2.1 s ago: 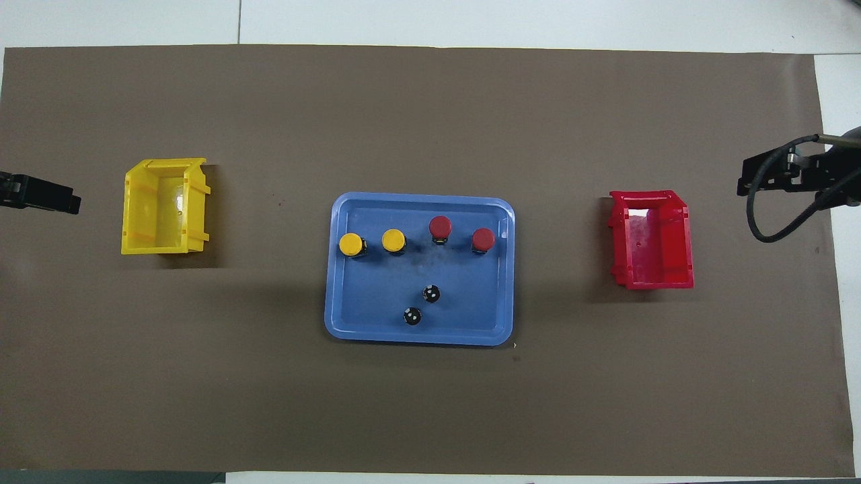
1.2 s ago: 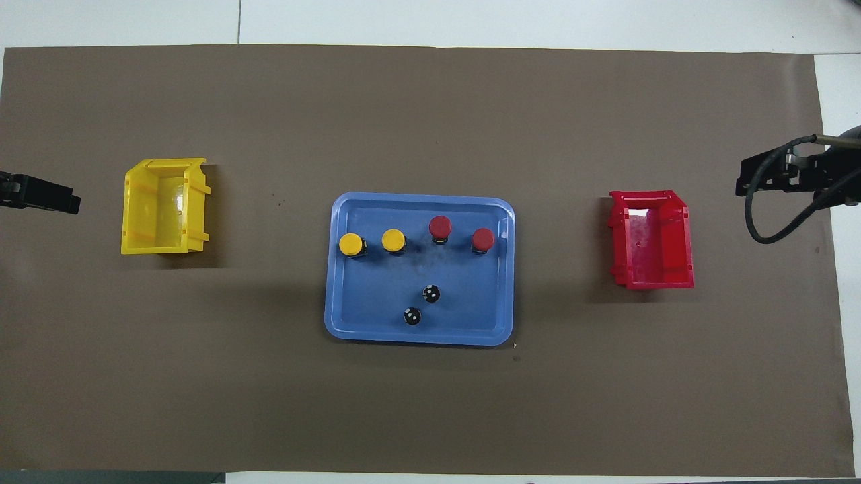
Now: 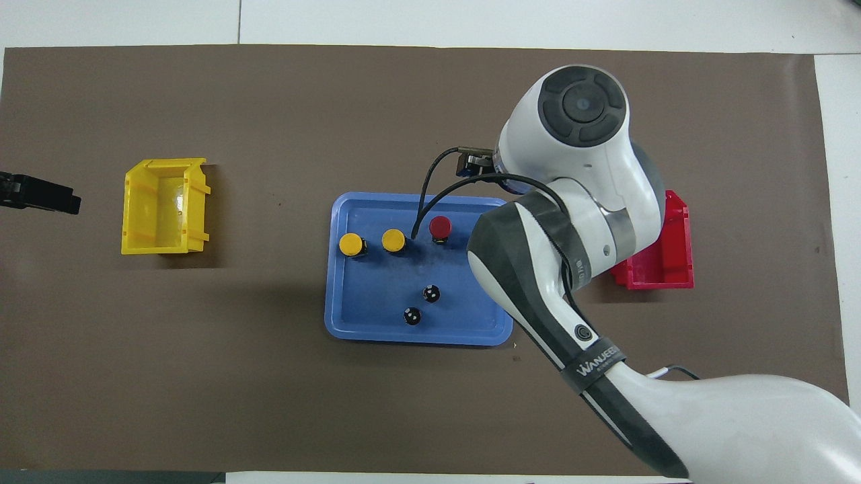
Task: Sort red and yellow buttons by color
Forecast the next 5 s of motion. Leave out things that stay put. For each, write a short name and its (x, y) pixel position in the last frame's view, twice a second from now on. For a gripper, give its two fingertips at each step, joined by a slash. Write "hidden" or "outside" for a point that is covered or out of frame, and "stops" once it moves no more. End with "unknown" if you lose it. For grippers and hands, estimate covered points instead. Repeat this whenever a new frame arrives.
red button: hidden (482, 241) hidden hidden (581, 195) (651, 213) (671, 243) (661, 256) (653, 258) hidden hidden
yellow button: (352, 245) (352, 245) (352, 245) (352, 245) (352, 245) (352, 245) (352, 245) hidden (344, 234) (241, 220) (150, 208)
robot's left gripper: (69, 204)/outside (71, 208)/outside (76, 217)/(5, 209) (76, 210)/(6, 202) (85, 207)/(17, 199) (262, 202)/(205, 205) (367, 231)/(322, 234) (367, 241)/(329, 243) (349, 227)/(327, 230) (187, 196)/(159, 197) (114, 195)/(89, 193)
robot's right gripper: (532, 185)/(477, 175) (513, 220)/(463, 212) (507, 237)/(462, 231) (497, 238)/(468, 234) (531, 208)/(506, 205) (696, 209)/(669, 207) (684, 238)/(660, 239) (671, 252)/(648, 253) (665, 256)/(644, 257) (680, 243)/(647, 246) (612, 183)/(568, 180)

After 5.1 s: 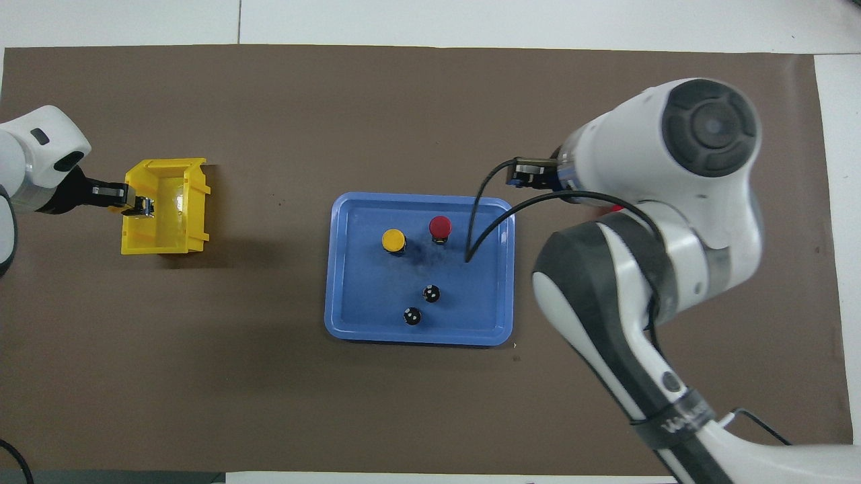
red button: (440, 229) (440, 229) hidden hidden hidden (667, 165) (668, 191) (666, 214) (661, 219) (656, 222) (650, 223)
yellow button: (129, 206) (157, 222) (157, 221) (157, 218) (157, 218) (157, 218) (157, 218) hidden hidden (157, 218) (157, 218)
yellow button: (394, 241) (394, 241) (394, 241) (394, 241) (394, 241) (394, 241) hidden (352, 207) (268, 192) (143, 171) (157, 178)
robot's left gripper: (130, 200)/(105, 199) (161, 220)/(138, 218) (163, 218)/(135, 216) (130, 196)/(74, 192) (119, 187)/(55, 182) (357, 208)/(306, 212) (423, 240)/(377, 246) (395, 221)/(373, 225) (222, 159)/(197, 161) (154, 164)/(130, 164) (172, 174)/(150, 174)
robot's right gripper: (563, 184)/(518, 179) (481, 203)/(440, 199) (461, 219)/(422, 216) (458, 225)/(422, 223) (457, 217)/(435, 215) (619, 155)/(592, 153) (679, 181)/(655, 182) (675, 212)/(652, 214) (670, 216)/(648, 219) (665, 218)/(643, 220) (655, 221)/(634, 223)

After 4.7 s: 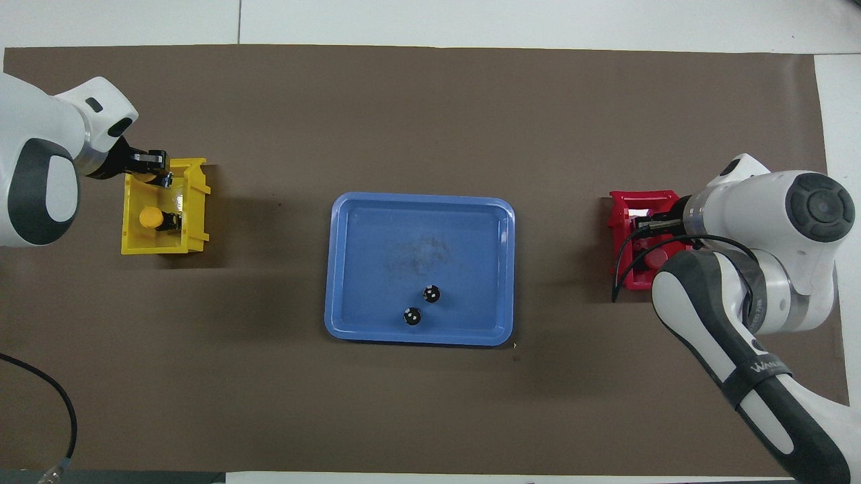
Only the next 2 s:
robot's left gripper: (161, 169)/(138, 168) (177, 175)/(156, 174) (181, 171)/(145, 170) (124, 169)/(63, 163) (62, 217)/outside
robot's right gripper: (660, 221)/(639, 224) (658, 220)/(632, 223) (685, 208)/(643, 212) (768, 193)/(703, 197) (843, 196)/(769, 197)

